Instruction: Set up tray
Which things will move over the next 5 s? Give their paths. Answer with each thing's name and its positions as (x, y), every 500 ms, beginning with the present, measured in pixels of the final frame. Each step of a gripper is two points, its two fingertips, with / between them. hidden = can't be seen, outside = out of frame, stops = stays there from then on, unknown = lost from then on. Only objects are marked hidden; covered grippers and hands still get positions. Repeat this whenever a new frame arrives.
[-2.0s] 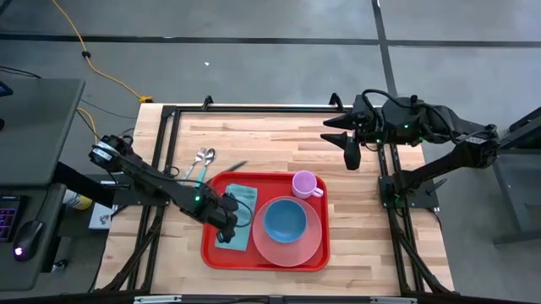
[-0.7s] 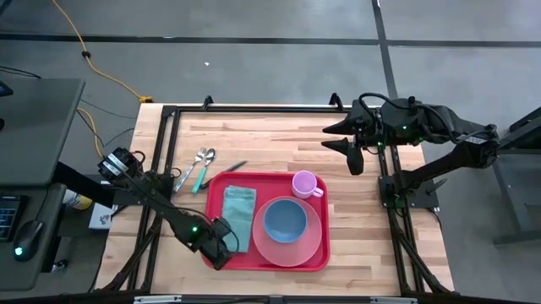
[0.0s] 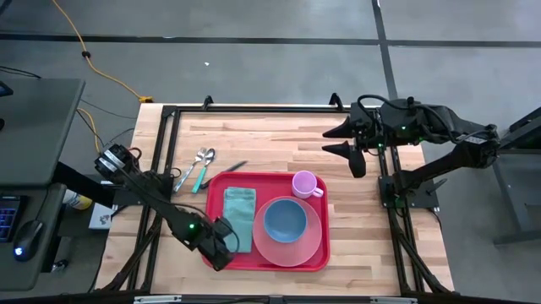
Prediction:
robot's left gripper: (222, 247)/(222, 248) (202, 213)/(202, 213) (188, 185)/(188, 185) (195, 169)/(195, 169) (197, 169)/(197, 169) (201, 182)/(201, 182) (201, 190)/(201, 190) (203, 196)/(203, 196) (198, 204)/(198, 204) (203, 209)/(203, 209) (216, 212)/(216, 212)
robot's right gripper: (321, 148)/(322, 137) (322, 151)/(323, 140) (322, 151)/(323, 140) (323, 152)/(323, 142) (325, 161)/(326, 150) stops

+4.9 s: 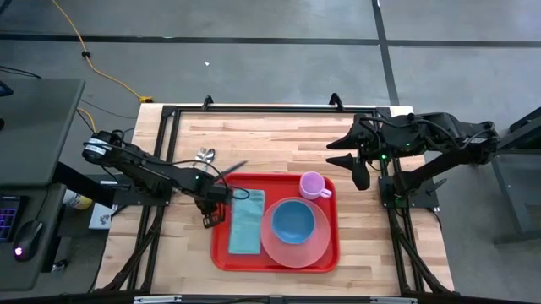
robot's left gripper: (212, 211)/(212, 211) (215, 210)/(215, 210) (218, 182)/(218, 182) (212, 169)/(215, 172) (209, 166)/(215, 176) (213, 168)/(218, 178) (214, 168)/(219, 177) (215, 171)/(220, 181) (216, 174)/(218, 180) (217, 177)/(218, 179) (217, 172)/(217, 174)

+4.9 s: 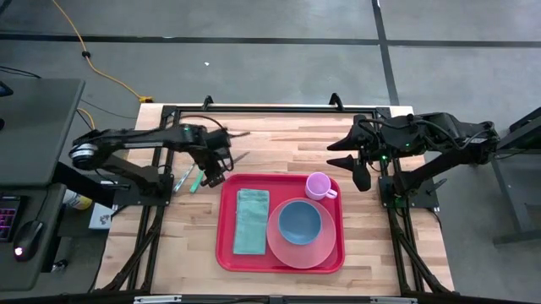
black-handled knife: (225, 168) (222, 153) (227, 169) (236, 191) (247, 210) (252, 213) (255, 219) (255, 218) (256, 220) (257, 223) (259, 223)
robot's left gripper: (217, 173)/(218, 175) (218, 161)/(219, 163) (228, 174)/(229, 176) (233, 195)/(234, 196) (253, 219)/(255, 219) (247, 220)/(249, 221) (254, 226)/(256, 227) (254, 226)/(256, 226) (256, 227)/(258, 228) (257, 231)/(259, 231) (256, 231)/(264, 233)
robot's right gripper: (326, 162)/(327, 151) (327, 163)/(328, 152) (329, 159)/(330, 148) (365, 136)/(366, 124) (389, 123)/(391, 110) (386, 135)/(386, 123) (387, 137)/(386, 124) (387, 139)/(386, 126) stops

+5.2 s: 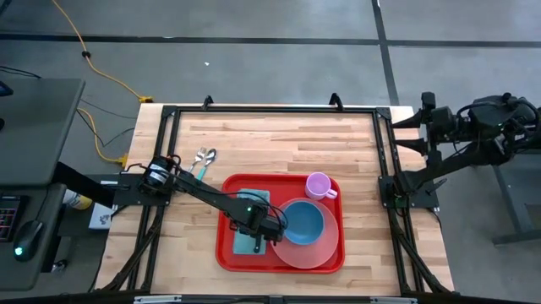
robot's left gripper: (255, 230)/(268, 234) (241, 217)/(256, 222) (223, 175)/(238, 183) (188, 142)/(202, 151) (167, 163)/(178, 174) (179, 158)/(188, 168) (189, 159)/(197, 170) (191, 159)/(200, 170) (187, 167)/(196, 176) (186, 166)/(194, 174) (187, 166)/(190, 169)
robot's right gripper: (387, 142)/(386, 130) (387, 143)/(387, 131) (389, 148)/(387, 136) (389, 149)/(387, 137) (384, 134)/(384, 123) (363, 137)/(365, 126) (352, 142)/(354, 132) stops

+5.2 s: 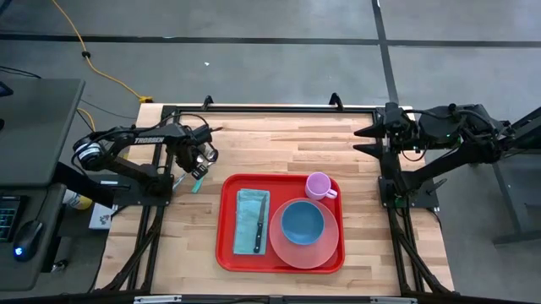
silver fork: (191, 168) (202, 158) (212, 147) (221, 141) (230, 177) (238, 212) (244, 223) (250, 219) stops
robot's left gripper: (187, 171)/(189, 172) (201, 170)/(201, 170) (221, 160)/(221, 160) (220, 143)/(221, 144) (226, 180)/(226, 181) (238, 214)/(238, 214) (241, 226)/(241, 226) (249, 221)/(249, 221) stops
robot's right gripper: (352, 147)/(353, 136) (351, 149)/(352, 137) (352, 151)/(352, 139) (354, 158)/(352, 145) (364, 148)/(362, 134) (370, 154)/(366, 140) (377, 155)/(373, 141) (385, 154)/(380, 141) stops

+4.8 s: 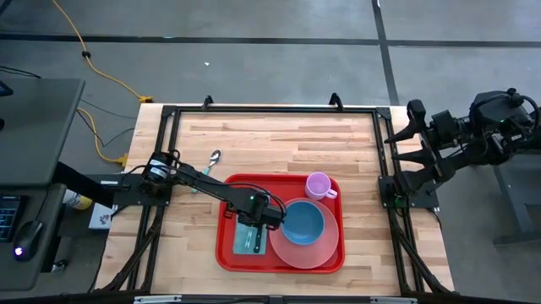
robot's left gripper: (250, 220)/(254, 221) (248, 214)/(251, 215) (212, 186)/(217, 190) (206, 175)/(216, 187) (208, 155)/(218, 168) (194, 167)/(206, 177) (196, 169)/(209, 178) (198, 173)/(210, 182) (205, 179)/(208, 181) stops
robot's right gripper: (387, 158)/(382, 145) (387, 160)/(382, 146) (386, 158)/(381, 144) (382, 153)/(378, 140) (363, 156)/(361, 144) (359, 149)/(358, 137) (359, 147)/(358, 135) (355, 149)/(354, 137) (355, 151)/(353, 140) (357, 156)/(354, 144) (360, 164)/(356, 152)

